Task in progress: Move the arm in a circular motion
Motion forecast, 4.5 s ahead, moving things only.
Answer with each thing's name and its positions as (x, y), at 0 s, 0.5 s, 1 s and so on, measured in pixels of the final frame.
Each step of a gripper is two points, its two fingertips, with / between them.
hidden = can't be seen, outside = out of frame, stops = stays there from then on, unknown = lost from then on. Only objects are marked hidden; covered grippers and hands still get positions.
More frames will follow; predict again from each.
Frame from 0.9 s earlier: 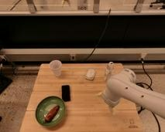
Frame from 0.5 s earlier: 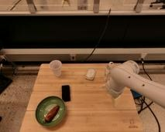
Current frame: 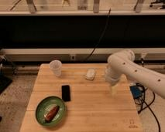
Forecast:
robot's right gripper: (111, 94)/(100, 79) (103, 91)/(92, 77) (92, 91)/(80, 78) (85, 97)/(72, 85) (87, 111)/(70, 98) (100, 116)/(83, 103) (115, 110)/(100, 94) (116, 95)/(104, 80) (108, 88)/(98, 74) (97, 88)/(86, 75)

